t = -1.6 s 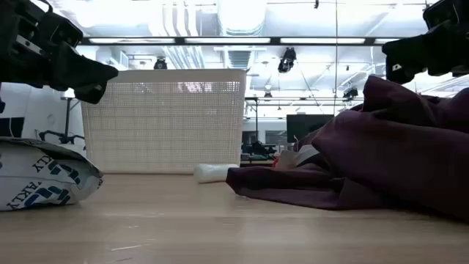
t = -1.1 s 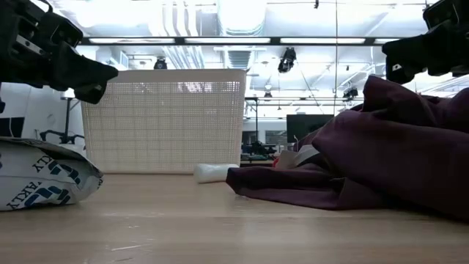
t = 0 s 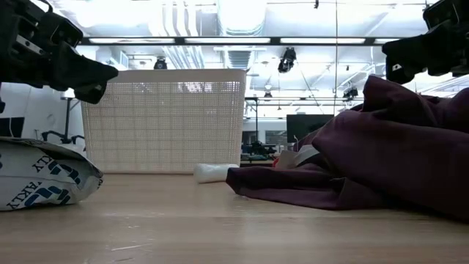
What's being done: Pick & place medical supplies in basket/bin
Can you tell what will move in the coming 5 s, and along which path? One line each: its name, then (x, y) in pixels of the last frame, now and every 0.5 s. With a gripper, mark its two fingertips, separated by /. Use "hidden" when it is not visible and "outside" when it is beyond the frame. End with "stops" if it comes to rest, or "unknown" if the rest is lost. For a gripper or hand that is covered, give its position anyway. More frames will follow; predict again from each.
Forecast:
robot's right gripper: (384, 49)/(384, 49) (383, 46)/(383, 46) (359, 72)/(361, 81) (334, 50)/(347, 57) (305, 102)/(320, 105) (289, 116)/(309, 119) (292, 143)/(315, 143) (294, 139)/(318, 140) (320, 140)/(352, 140) (330, 166)/(366, 168) (330, 168)/(364, 169)

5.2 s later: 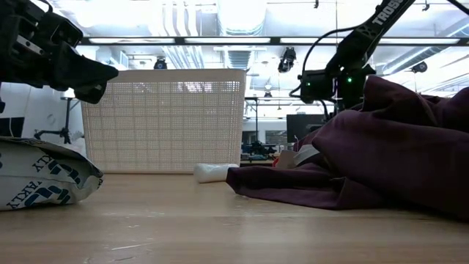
robot's right gripper: (332, 170)/(364, 169) (342, 172)/(361, 171) (312, 135)/(324, 137) (263, 45)/(271, 51) (226, 54)/(233, 60) (204, 80)/(211, 83) (189, 88)/(192, 93) (191, 100)/(195, 105) (190, 89)/(197, 99) (224, 5)/(223, 18) (278, 58)/(276, 60)

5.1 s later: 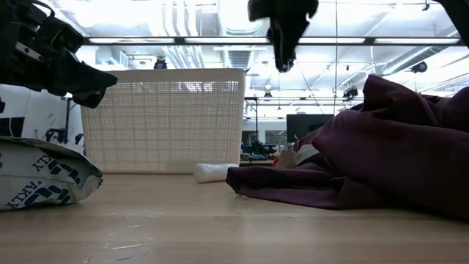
red packet: (287, 162) (287, 162) (287, 162) (287, 161) (281, 155) (253, 61) (210, 10) (212, 36) (214, 61) (214, 76) hidden
robot's right gripper: (284, 65)/(279, 71) (311, 126)/(298, 127) (300, 152)/(287, 150) (305, 170)/(291, 166) (289, 155)/(285, 154) (252, 48)/(247, 56) outside (217, 39)/(221, 41) (216, 57)/(219, 59) (218, 78)/(221, 80) (216, 77)/(223, 80)

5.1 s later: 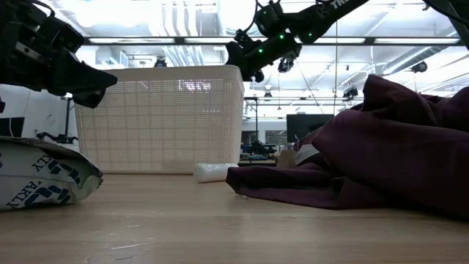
white wrapped gauze roll: (216, 173) (216, 173) (216, 173) (216, 173) (217, 173) (221, 173) (216, 162) (180, 98) (165, 43) (184, 54) (193, 70)
robot's right gripper: (216, 76)/(223, 81) (198, 8)/(202, 17) (212, 23)/(201, 28) (224, 106)/(204, 103) (224, 177)/(206, 170) (225, 177)/(213, 172) (226, 172)/(220, 170) (182, 110)/(179, 110) (157, 24)/(156, 23) (186, 59)/(188, 59) (191, 69)/(199, 72)

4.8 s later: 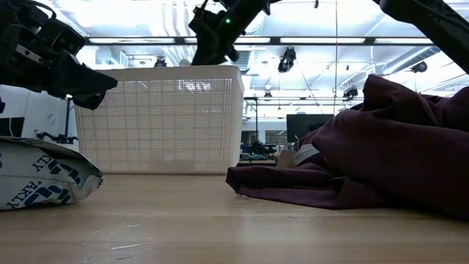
robot's left gripper: (111, 87)/(111, 87) (114, 88)/(114, 88) (117, 90)/(117, 90) (117, 90)/(117, 90) (118, 92)/(118, 92) (123, 93)/(123, 93) (127, 75)/(122, 60) (130, 29)/(119, 2) (133, 28)/outside (92, 58)/(94, 31) (18, 119)/(29, 98)
robot's right gripper: (192, 69)/(197, 71) (190, 33)/(195, 44) outside outside (341, 6)/(339, 13) (344, 47)/(344, 49) (343, 47)/(342, 49) (342, 51)/(342, 52) (342, 52)/(342, 53) (341, 59)/(341, 60) (341, 58)/(341, 60)

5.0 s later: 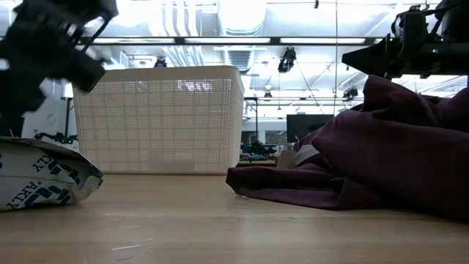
white package with blue print: (41, 174) (41, 174) (45, 174) (49, 175) (44, 176) (34, 180) (24, 184) stops
robot's left gripper: (18, 119)/(29, 98) outside/(7, 133) outside (6, 147)/(10, 114) outside outside outside (50, 48)/(50, 48) (89, 33)/(74, 8) (48, 46)/outside (13, 86)/outside
robot's right gripper: (341, 58)/(341, 60) (342, 53)/(341, 54) (336, 43)/(336, 44) (340, 50)/(340, 50) (340, 61)/(340, 61) (340, 64)/(340, 64) stops

